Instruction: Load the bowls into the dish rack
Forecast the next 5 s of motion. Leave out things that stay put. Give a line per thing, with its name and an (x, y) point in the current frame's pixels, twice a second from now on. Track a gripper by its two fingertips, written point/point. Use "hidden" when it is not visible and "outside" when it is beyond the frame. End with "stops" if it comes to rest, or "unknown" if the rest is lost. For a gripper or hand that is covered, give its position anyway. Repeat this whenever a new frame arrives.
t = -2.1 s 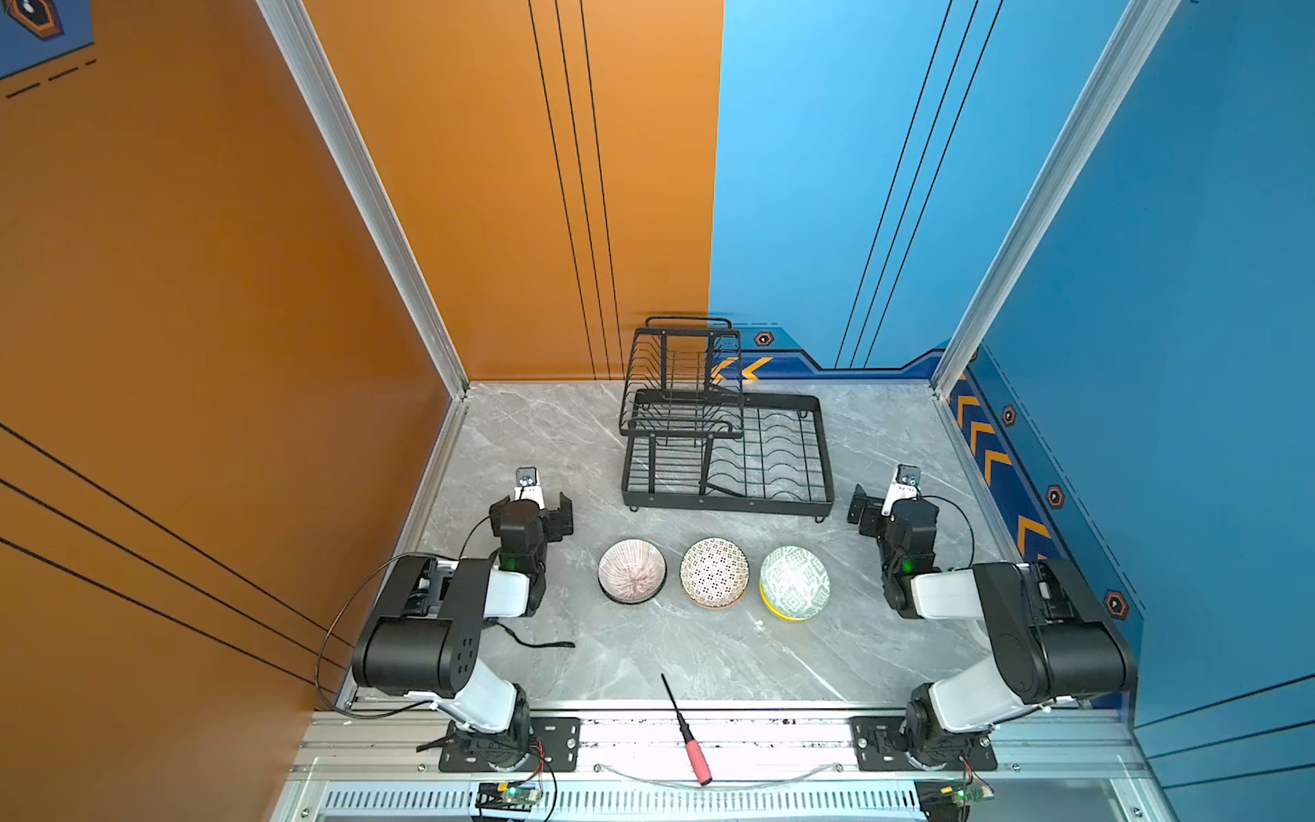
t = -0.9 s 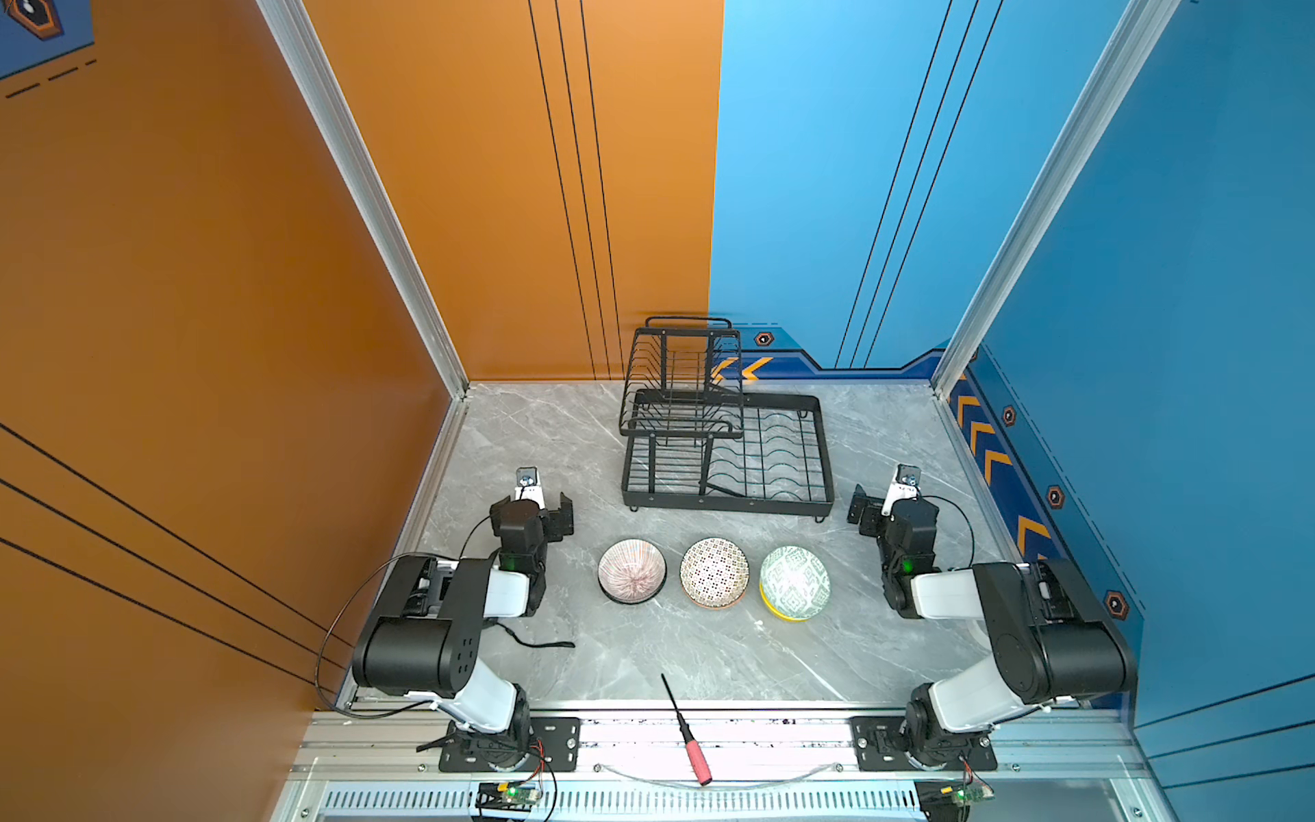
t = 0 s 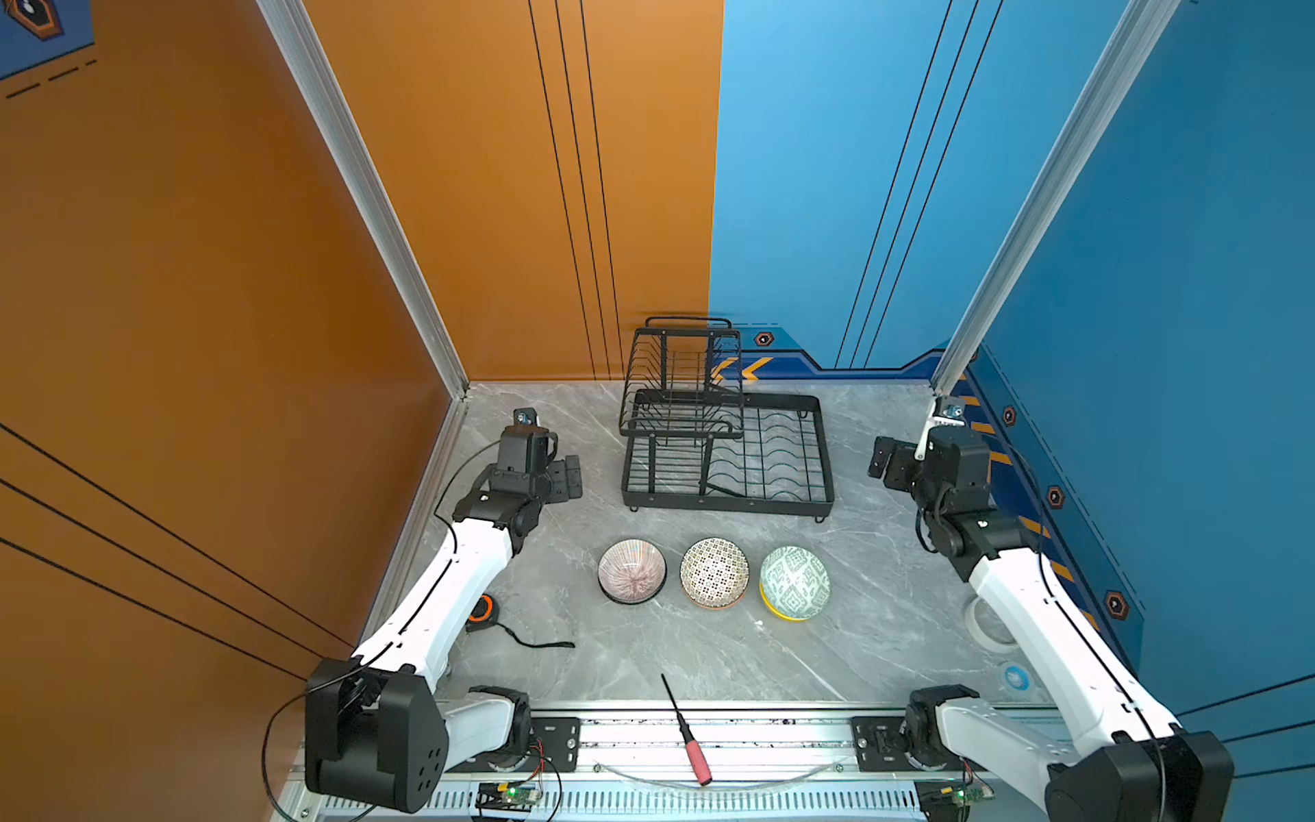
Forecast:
left gripper: (573, 458)/(579, 487) (590, 479)/(592, 514) (607, 506)/(604, 545) (613, 520)/(608, 559) (614, 529)/(610, 568) (614, 540)/(612, 578) (620, 543)/(616, 580) (623, 546)/(616, 582) (623, 550)/(615, 582) stops
right gripper: (871, 469)/(879, 438) (864, 479)/(871, 443) (860, 494)/(864, 457) (856, 500)/(859, 461) (853, 502)/(856, 463) (847, 503)/(852, 464) stops

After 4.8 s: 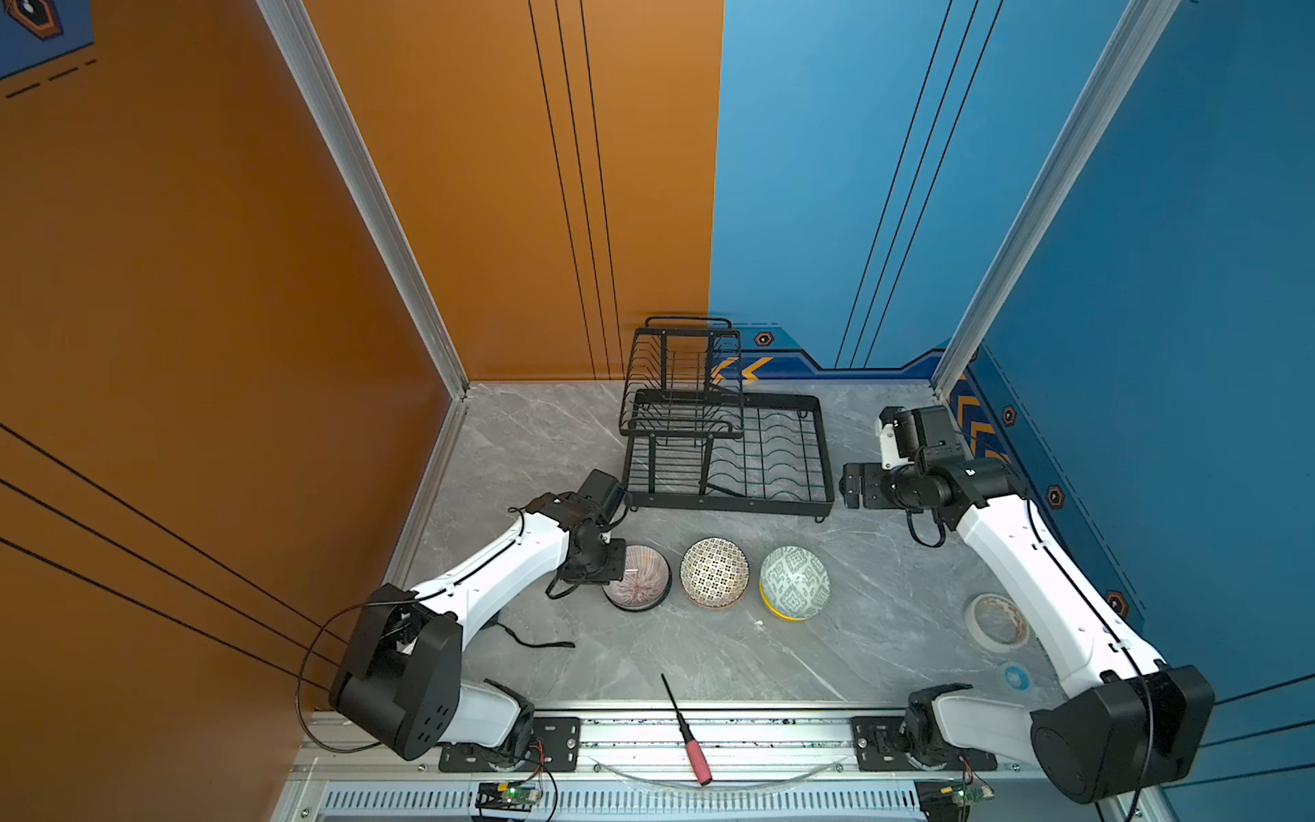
pink striped bowl: (637, 575) (635, 571) (631, 572) (627, 573) (627, 575) (627, 575) (627, 575) (630, 561) (633, 547) (665, 535) (693, 529)
left gripper: (623, 559)/(610, 580) (623, 559)/(608, 573) (622, 561)/(607, 571) (621, 563)/(606, 570) (621, 565)/(608, 569) (621, 565)/(608, 569) (623, 567)/(610, 569) (623, 556)/(610, 559) (623, 545)/(610, 549) (650, 537)/(640, 544) (675, 533)/(665, 541)
right gripper: (842, 506)/(847, 466) (842, 506)/(844, 466) (842, 506)/(844, 467) (842, 507)/(844, 468) (842, 508)/(844, 469) (842, 508)/(844, 469) (842, 508)/(844, 469) (840, 503)/(841, 464) (838, 499)/(838, 460) (809, 510)/(802, 468) (776, 519)/(765, 478)

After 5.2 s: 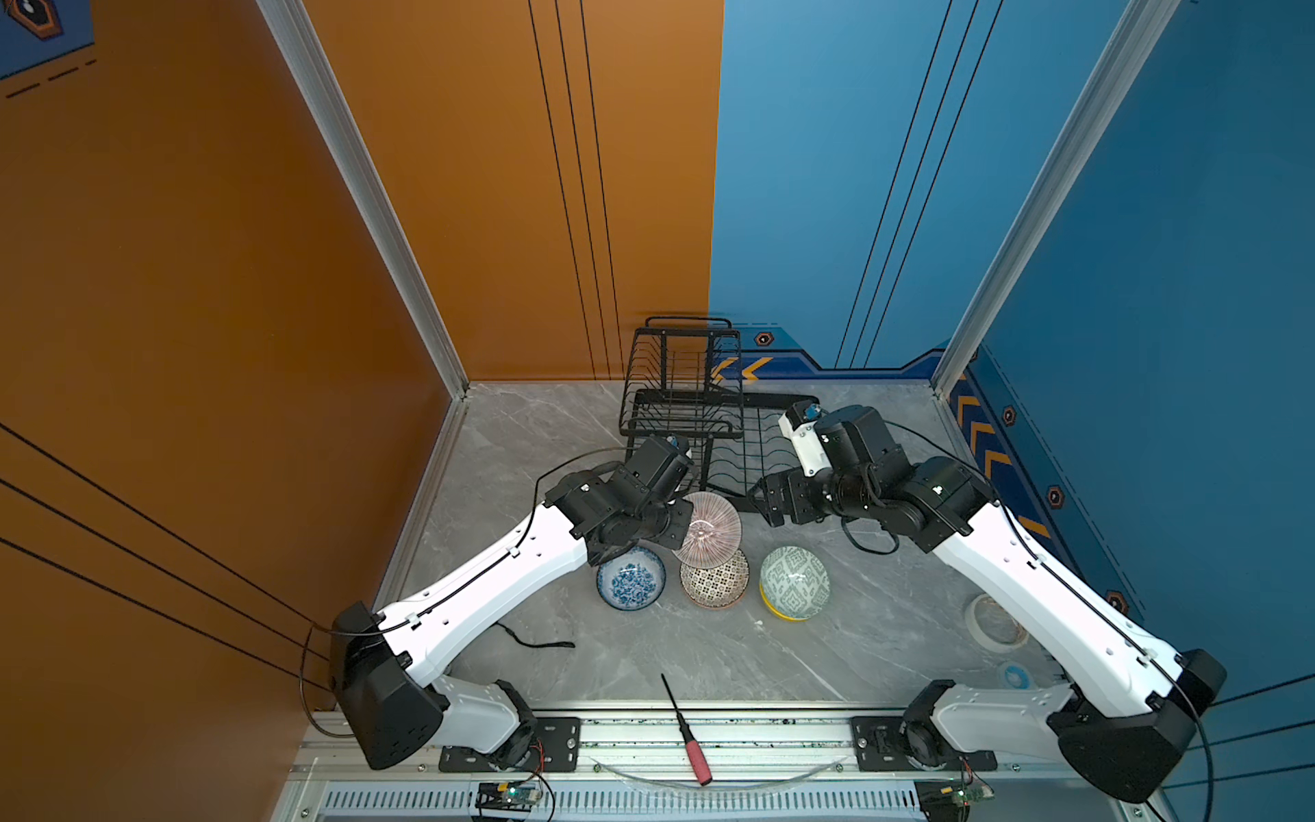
pink striped bowl: (703, 528) (716, 525) (719, 521) (718, 516) (717, 514) (729, 516) (748, 498) (767, 481) (778, 465) (776, 453) (772, 443)
left gripper: (684, 532)/(674, 540) (697, 527)/(686, 535) (699, 524)/(688, 532) (699, 518)/(690, 530) (701, 512)/(692, 530) (717, 493)/(705, 534) (709, 488)/(697, 530) (701, 484)/(689, 525) stops
right gripper: (762, 522)/(750, 483) (747, 520)/(735, 486) (743, 524)/(734, 497) (743, 525)/(736, 504) (746, 522)/(740, 510) (754, 520)/(748, 508) (767, 504)/(761, 494) (779, 488)/(773, 481) (786, 471)/(780, 465) (785, 455)/(780, 448) (782, 440)/(778, 433)

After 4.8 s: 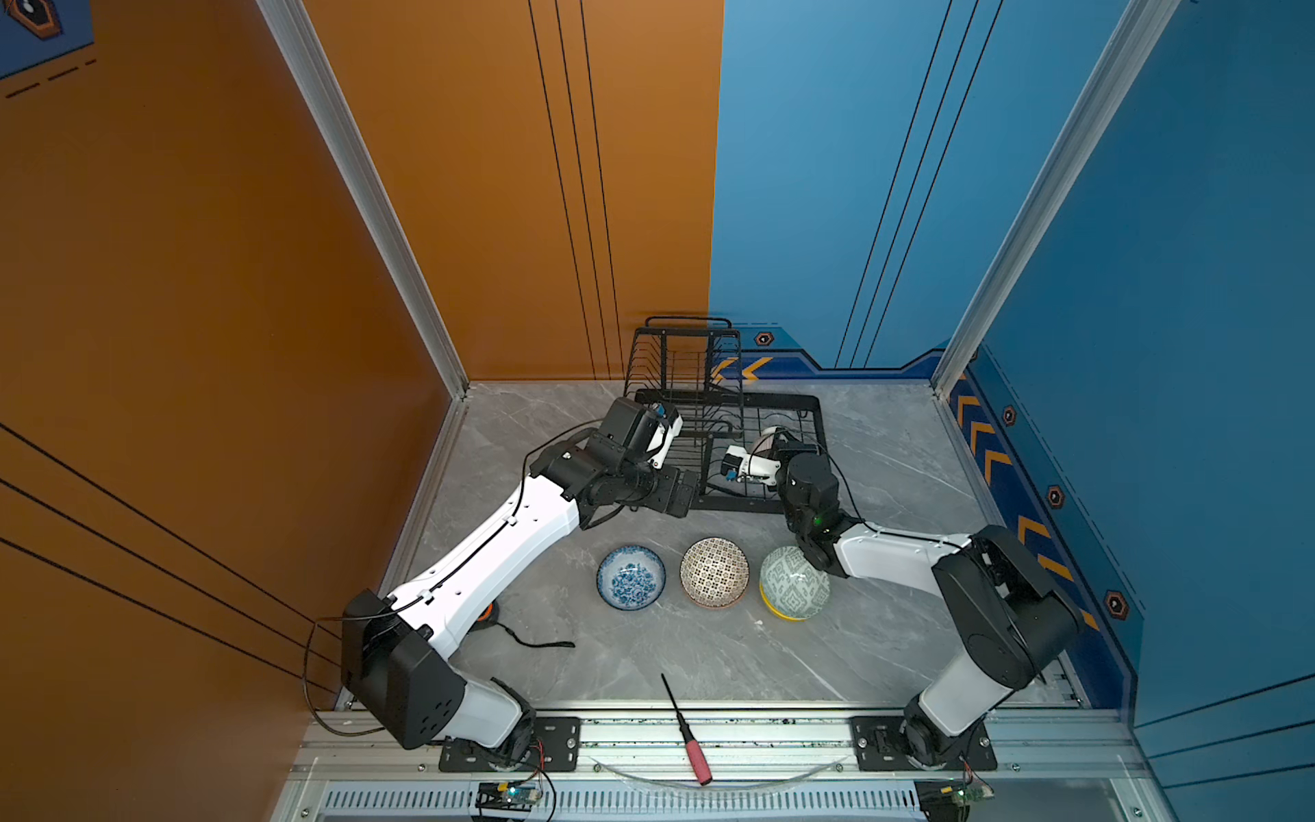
pink striped bowl: (775, 448) (769, 434) (753, 416) (737, 407) (727, 403) stops
right gripper: (785, 446)/(781, 440) (777, 431)/(773, 422) (763, 412)/(759, 404) (749, 405)/(745, 397) (739, 401)/(735, 392) (733, 396)/(729, 388) (732, 396)/(727, 387) (730, 400)/(732, 387) (726, 402)/(735, 385) (724, 399)/(739, 381) (735, 399)/(751, 379)

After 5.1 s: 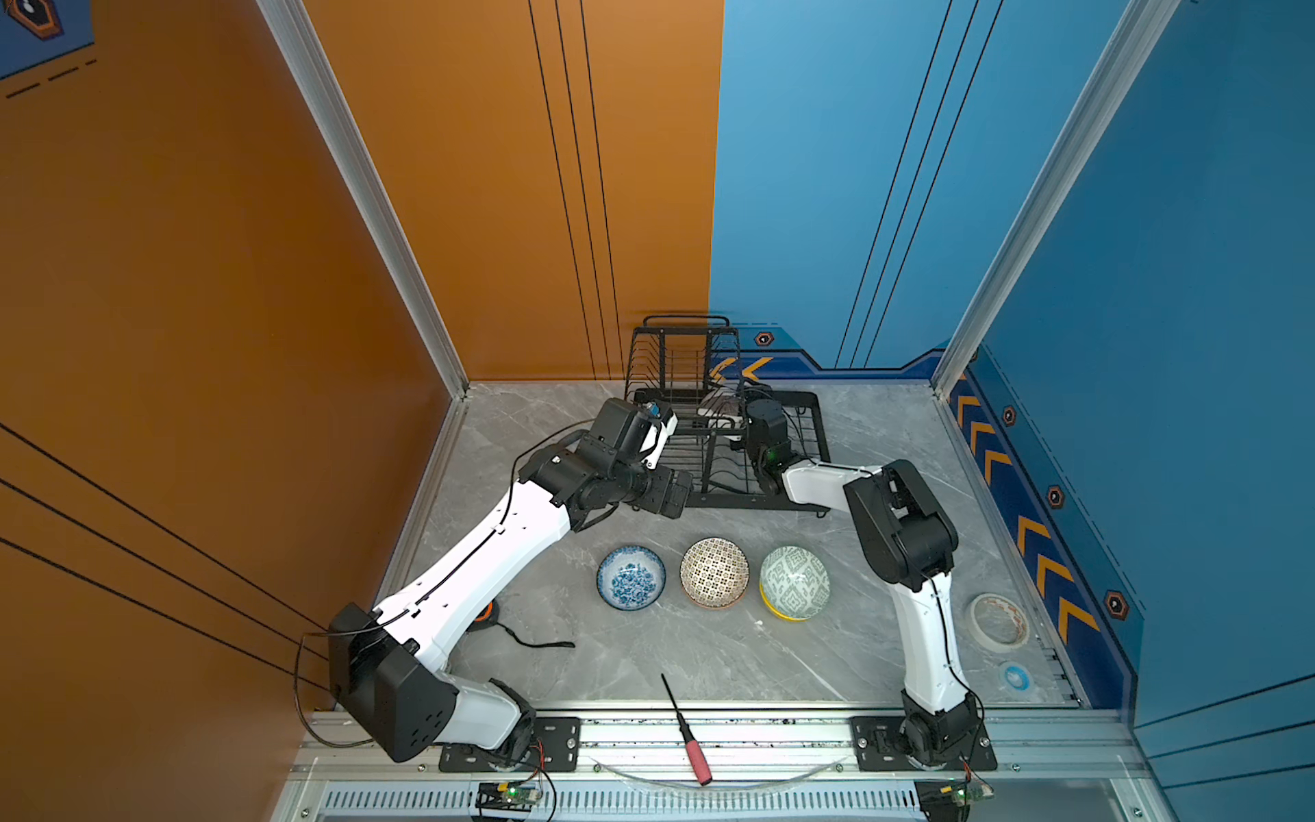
left gripper: (688, 477)/(678, 518) (677, 479)/(667, 520) (664, 485)/(653, 526) (659, 488)/(651, 530) (663, 500)/(655, 543) (676, 519)/(668, 559) (687, 532)/(679, 569) (698, 544)/(690, 580) (705, 549)/(696, 583) (707, 554)/(698, 582) (707, 560)/(696, 577)
right gripper: (738, 399)/(754, 378) (767, 401)/(788, 382) (801, 405)/(830, 384) (810, 446)/(834, 410) (809, 481)/(805, 442) (807, 496)/(800, 456) stops

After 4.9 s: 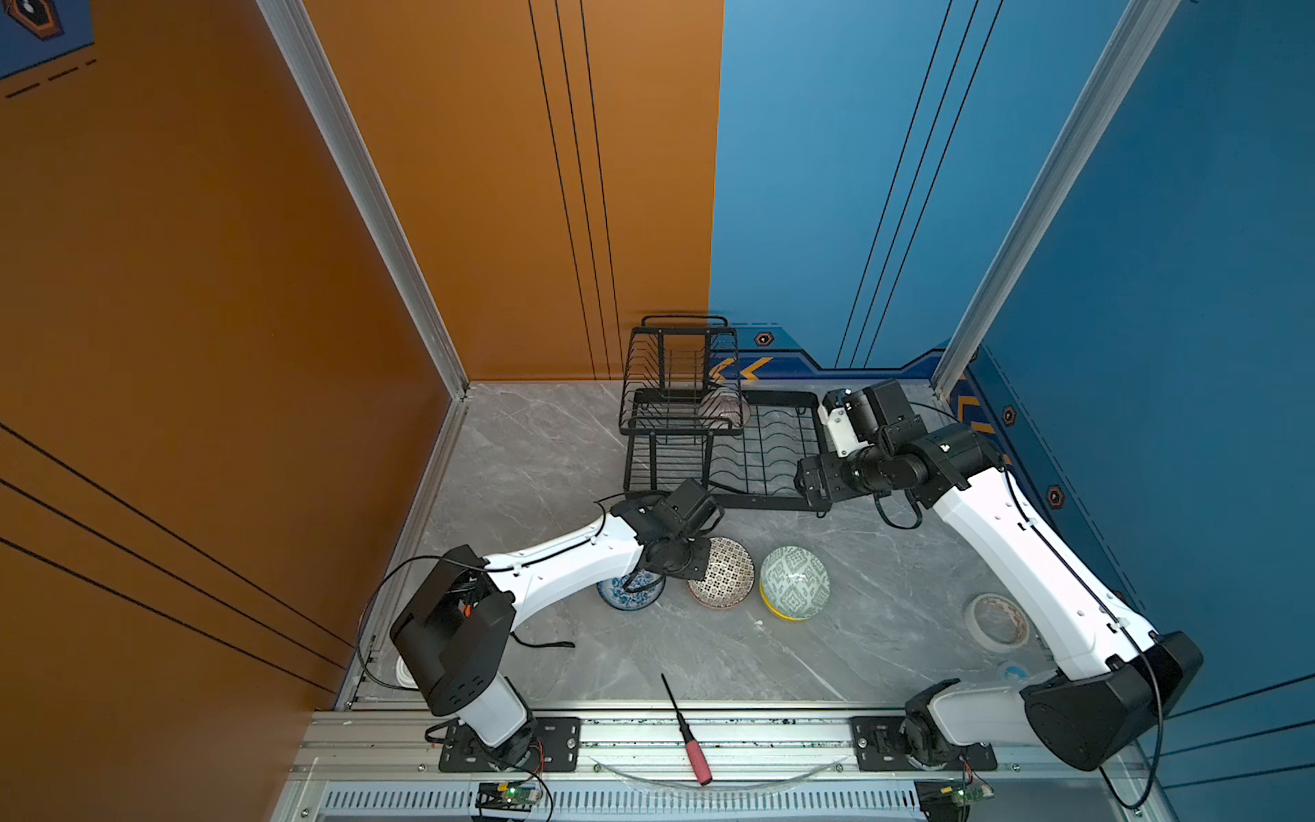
white bowl with brown lattice pattern: (719, 571) (717, 571) (717, 573) (717, 573) (719, 573) (719, 562) (729, 516) (732, 493) (732, 493) (732, 487) (738, 483)
left gripper: (707, 559)/(697, 577) (707, 563)/(694, 577) (707, 567)/(695, 577) (709, 569)/(697, 577) (711, 569)/(698, 577) (711, 558)/(699, 566) (718, 520)/(705, 529) (718, 499)/(707, 510) (715, 497)/(707, 510) (715, 485)/(709, 508) (717, 471)/(711, 510)
right gripper: (805, 506)/(795, 464) (806, 506)/(795, 465) (808, 508)/(798, 467) (812, 510)/(803, 469) (813, 510)/(805, 469) (812, 510)/(804, 469) (798, 508)/(792, 467) (757, 510)/(750, 474) (752, 503)/(748, 469) (754, 491)/(748, 477) (764, 487)/(758, 475)

